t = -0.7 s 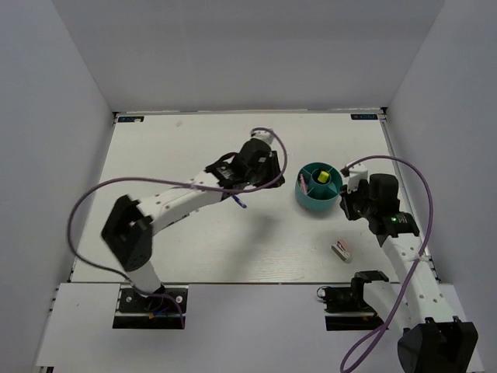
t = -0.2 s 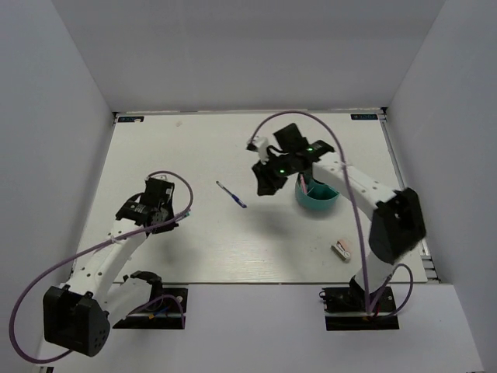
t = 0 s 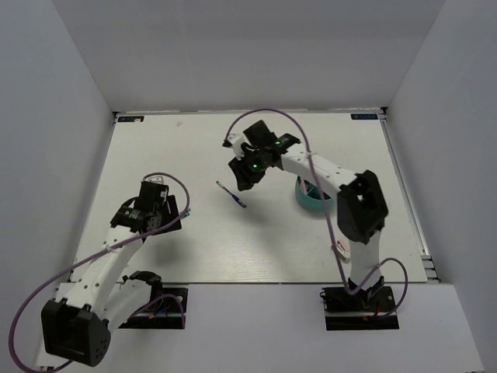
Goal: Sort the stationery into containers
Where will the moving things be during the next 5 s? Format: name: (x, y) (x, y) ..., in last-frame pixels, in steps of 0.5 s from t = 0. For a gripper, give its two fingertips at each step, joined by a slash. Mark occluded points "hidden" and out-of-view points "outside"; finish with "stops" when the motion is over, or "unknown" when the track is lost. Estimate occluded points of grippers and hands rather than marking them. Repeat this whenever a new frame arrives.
blue pen: (231, 194) (233, 192) (235, 191) (236, 190) (237, 190) (238, 190) (249, 198) (273, 197) (296, 186) (296, 183) (307, 183)
robot's right gripper: (239, 189)/(244, 183) (222, 198)/(227, 193) (225, 199)/(228, 195) (230, 185)/(234, 181) (232, 184)/(235, 180) (233, 186)/(235, 185) (240, 196)/(240, 196) (263, 174)/(263, 174) (290, 179)/(290, 179) (292, 180)/(292, 180) (301, 182)/(301, 182)

